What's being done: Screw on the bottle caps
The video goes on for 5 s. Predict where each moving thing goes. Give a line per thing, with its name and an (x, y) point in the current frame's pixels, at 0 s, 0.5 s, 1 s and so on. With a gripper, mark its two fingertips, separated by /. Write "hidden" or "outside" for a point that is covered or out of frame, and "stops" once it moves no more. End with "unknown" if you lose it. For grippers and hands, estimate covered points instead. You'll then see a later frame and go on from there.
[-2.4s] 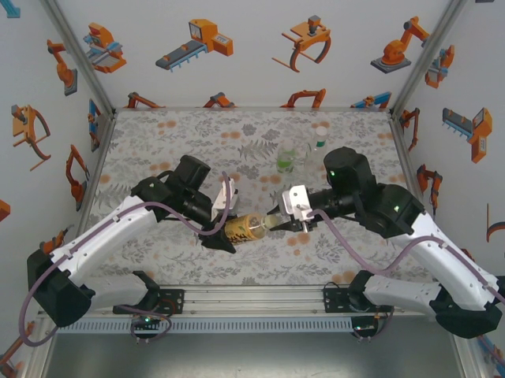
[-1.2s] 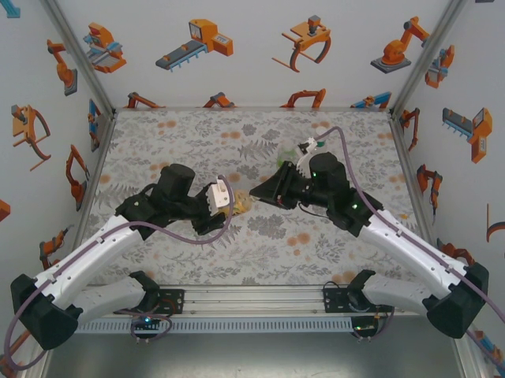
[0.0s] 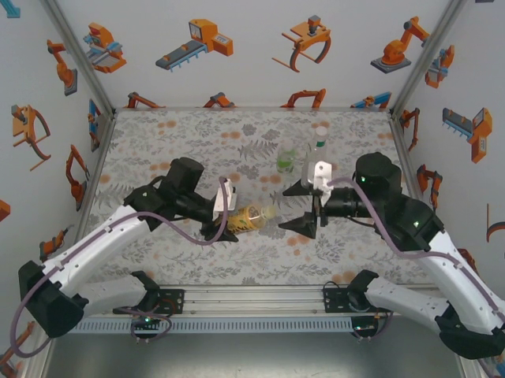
yellow tea bottle: (245, 220) (244, 223) (243, 227) (240, 228) (235, 217) (232, 204) (235, 207) (241, 221) (244, 233) (243, 236) (240, 235)
robot's left gripper: (247, 218)/(244, 235) (248, 231)/(241, 246) (248, 231)/(242, 246) (247, 228)/(242, 244) (237, 212)/(237, 229) (225, 200)/(230, 216) (231, 199)/(235, 215) (247, 221)/(243, 237) (250, 238)/(243, 251) stops
robot's right gripper: (277, 216)/(280, 189) (272, 232)/(267, 209) (269, 233)/(264, 215) (265, 226)/(263, 213) (258, 196)/(262, 189) (258, 177)/(263, 181) (256, 175)/(266, 181) (270, 207)/(275, 185) (273, 230)/(268, 209) (270, 234)/(265, 219) (265, 225)/(262, 213)

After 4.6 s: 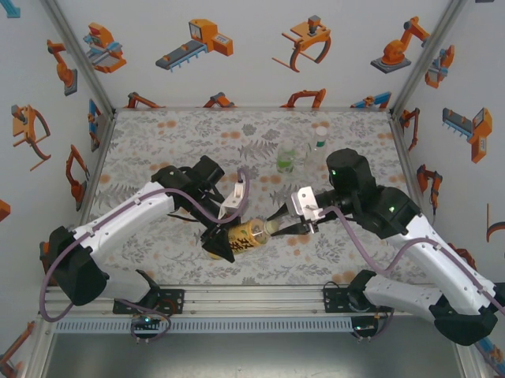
yellow tea bottle: (242, 237) (239, 234) (234, 226) (236, 224) (239, 223) (240, 222) (239, 222) (239, 221) (237, 212) (237, 209) (239, 214)
robot's left gripper: (250, 240)/(242, 252) (247, 236)/(241, 249) (240, 225)/(239, 239) (242, 221)/(241, 236) (247, 220)/(244, 235) (247, 222)/(244, 238) (248, 223)/(244, 239) (243, 221)/(241, 238) (237, 210)/(239, 226) (236, 207)/(238, 223) (242, 212)/(242, 228)
robot's right gripper: (270, 233)/(265, 220) (262, 217)/(262, 206) (263, 191)/(268, 193) (264, 188)/(272, 194) (272, 215)/(275, 192) (269, 224)/(264, 204) (264, 218)/(261, 206) (259, 209)/(259, 198) (264, 185)/(269, 187) (265, 181)/(270, 187) (264, 191)/(273, 176)

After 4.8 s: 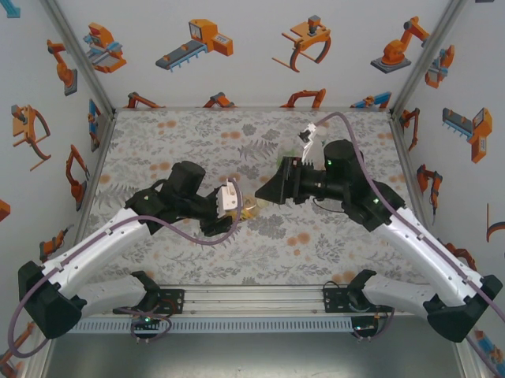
yellow tea bottle: (238, 209) (240, 219) (240, 222) (240, 222) (239, 222) (237, 215) (236, 209) (245, 210) (265, 194) (264, 162) (259, 157)
robot's left gripper: (240, 208)/(241, 224) (244, 217)/(243, 234) (245, 222)/(243, 238) (245, 222)/(243, 239) (245, 222)/(243, 239) (241, 215)/(241, 232) (236, 208)/(238, 224) (238, 196)/(242, 227) (238, 194)/(242, 225) stops
robot's right gripper: (261, 176)/(273, 176) (270, 212)/(269, 189) (268, 223)/(262, 200) (263, 222)/(258, 204) (262, 220)/(258, 208) (258, 200)/(260, 191) (261, 181)/(267, 184) (265, 181)/(272, 185) (270, 160)/(279, 160) (264, 130)/(273, 129) (255, 125)/(264, 125)

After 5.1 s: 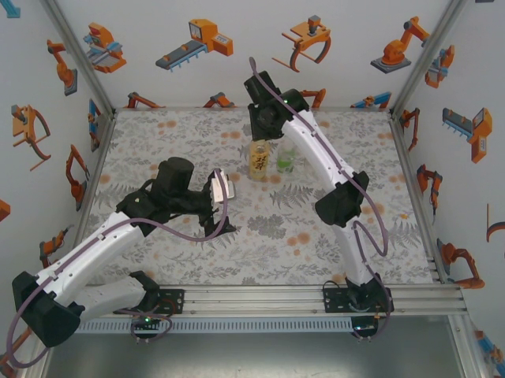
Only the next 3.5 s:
robot's left gripper: (238, 192)/(242, 223) (238, 191)/(242, 222) (234, 185)/(241, 215) (211, 165)/(231, 188) (184, 169)/(210, 182) (163, 176)/(190, 182) (151, 176)/(177, 178) (150, 178)/(175, 178)
robot's right gripper: (256, 126)/(264, 125) (249, 126)/(271, 124) (261, 125)/(292, 122) (319, 146)/(351, 146) (342, 183)/(372, 184) (348, 191)/(377, 195) (344, 182)/(371, 186) (347, 176)/(374, 182)

